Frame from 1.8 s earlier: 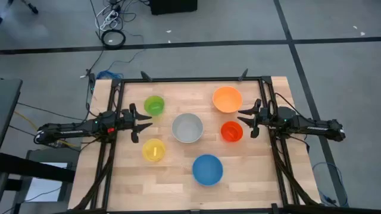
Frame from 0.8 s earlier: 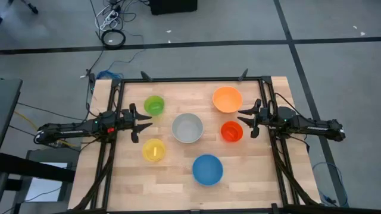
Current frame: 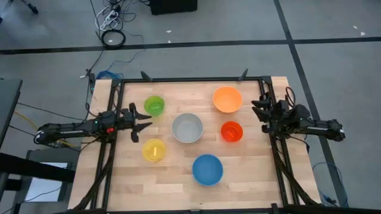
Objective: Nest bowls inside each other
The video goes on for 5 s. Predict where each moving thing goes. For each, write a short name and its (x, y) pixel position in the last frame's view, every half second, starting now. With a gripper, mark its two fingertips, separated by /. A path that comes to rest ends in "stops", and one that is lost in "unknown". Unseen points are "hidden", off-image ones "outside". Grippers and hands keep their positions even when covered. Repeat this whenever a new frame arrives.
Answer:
orange bowl: (227, 99) (227, 99) (227, 99) (227, 99) (227, 99) (227, 99) (225, 98) (219, 95) (214, 93) (201, 107) (191, 119)
robot's left gripper: (152, 117)/(152, 123) (148, 110)/(148, 115) (138, 103)/(137, 107) (152, 100)/(153, 104) (158, 99)/(161, 105) (159, 100)/(161, 106) (159, 100)/(162, 106) (159, 101)/(161, 106) (160, 100)/(162, 105) (164, 93)/(167, 98) (164, 92)/(168, 98)
robot's right gripper: (253, 107)/(252, 102) (253, 107)/(252, 102) (253, 104)/(252, 99) (237, 94)/(240, 90) (221, 98)/(224, 94) (217, 106)/(221, 100) (213, 110)/(218, 104) (215, 107)/(216, 107) (207, 109)/(207, 109) (193, 131)/(193, 131) (191, 135)/(191, 134)

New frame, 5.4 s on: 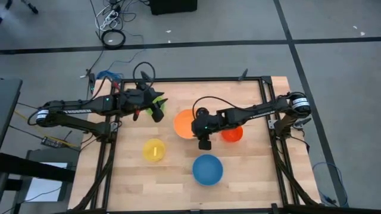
blue bowl: (208, 170) (208, 170) (208, 170) (204, 161) (196, 137) (190, 122) stops
robot's left gripper: (164, 93)/(167, 98) (164, 102)/(167, 107) (165, 105)/(167, 110) (165, 106)/(167, 111) (167, 102)/(169, 107) (171, 96)/(174, 101) (170, 98)/(173, 102) (169, 99)/(172, 104) (159, 99)/(163, 104) (154, 105)/(154, 111) (153, 108)/(152, 114)
robot's right gripper: (194, 136)/(194, 131) (215, 151)/(215, 145) (213, 161)/(213, 154) (213, 159)/(212, 158) (201, 132)/(201, 132) (189, 107)/(189, 107) (191, 111)/(192, 109) (191, 111)/(192, 106) (192, 111)/(193, 105) (209, 114)/(210, 107) (223, 119)/(224, 112)

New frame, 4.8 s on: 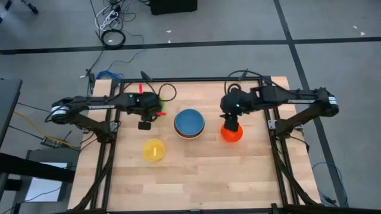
green bowl: (154, 105) (154, 105) (157, 103) (169, 104) (186, 117) (190, 124) stops
yellow bowl: (154, 150) (154, 150) (154, 150) (154, 150) (154, 150) (154, 150) (154, 150) (154, 152) (157, 153) (172, 140) (186, 121)
robot's left gripper: (153, 109)/(152, 115) (153, 109)/(153, 114) (156, 114)/(156, 114) (172, 109)/(172, 109) (188, 124)/(188, 125) (189, 125)/(189, 129) (156, 139)/(157, 142) (154, 139)/(154, 142) (157, 143)/(157, 143) (175, 132)/(175, 132) (185, 106)/(185, 106)
robot's right gripper: (221, 116)/(222, 109) (223, 119)/(224, 112) (223, 117)/(225, 110) (224, 116)/(226, 109) (225, 117)/(227, 110) (226, 119)/(227, 112) (238, 114)/(241, 108) (234, 116)/(237, 109) (233, 116)/(236, 110) (235, 114)/(238, 108) (237, 119)/(239, 112)

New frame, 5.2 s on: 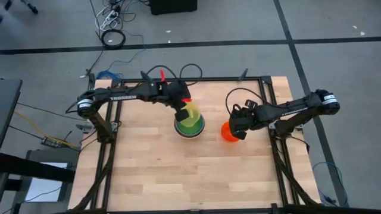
yellow bowl: (189, 115) (190, 121) stops
red bowl: (232, 131) (232, 131) (232, 131) (232, 131) (232, 131) (232, 131) (232, 131) (232, 131) (227, 128) (209, 123) (194, 123)
robot's left gripper: (186, 104)/(186, 104) (186, 113)/(187, 114) (186, 114)/(188, 120) (186, 114)/(189, 122) (192, 110)/(195, 118) (178, 108)/(180, 117) (177, 113)/(180, 122) (172, 113)/(175, 122) (164, 114)/(166, 124) (161, 104)/(166, 114) (159, 105)/(164, 115)
robot's right gripper: (237, 121)/(239, 115) (237, 121)/(240, 115) (237, 121)/(240, 115) (237, 121)/(240, 115) (237, 121)/(240, 115) (238, 126)/(241, 120) (234, 124)/(238, 118) (230, 127)/(233, 121) (229, 123)/(229, 123) (212, 111)/(212, 111) (192, 114)/(192, 114)

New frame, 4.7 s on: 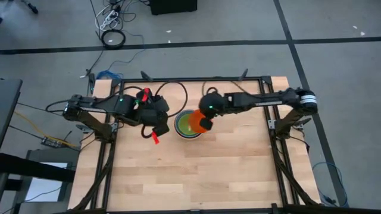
red bowl: (199, 122) (191, 123) stops
robot's left gripper: (161, 103)/(166, 113) (158, 107)/(162, 117) (156, 110)/(161, 119) (156, 112)/(161, 121) (156, 111)/(161, 120) (160, 107)/(167, 117) (160, 100)/(166, 113) (156, 90)/(162, 100) (145, 89)/(151, 98) (131, 88)/(137, 96) (124, 89)/(127, 96)
robot's right gripper: (202, 112)/(202, 112) (191, 116)/(192, 114) (190, 112)/(192, 105) (195, 117)/(197, 112) (193, 109)/(195, 103) (222, 118)/(220, 109) (245, 112)/(243, 103) (263, 103)/(261, 94) (265, 109)/(265, 101) (270, 107)/(269, 100) (266, 107)/(266, 100)

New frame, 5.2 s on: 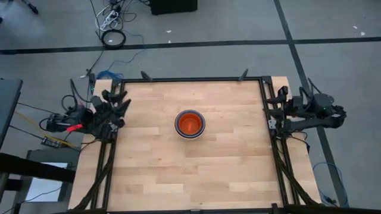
robot's left gripper: (127, 92)/(130, 99) (142, 105)/(145, 113) (146, 111)/(149, 119) (150, 118)/(152, 126) (148, 113)/(151, 122) (142, 106)/(145, 114) stops
robot's right gripper: (263, 109)/(262, 101) (245, 120)/(245, 113) (238, 117)/(239, 111) stops

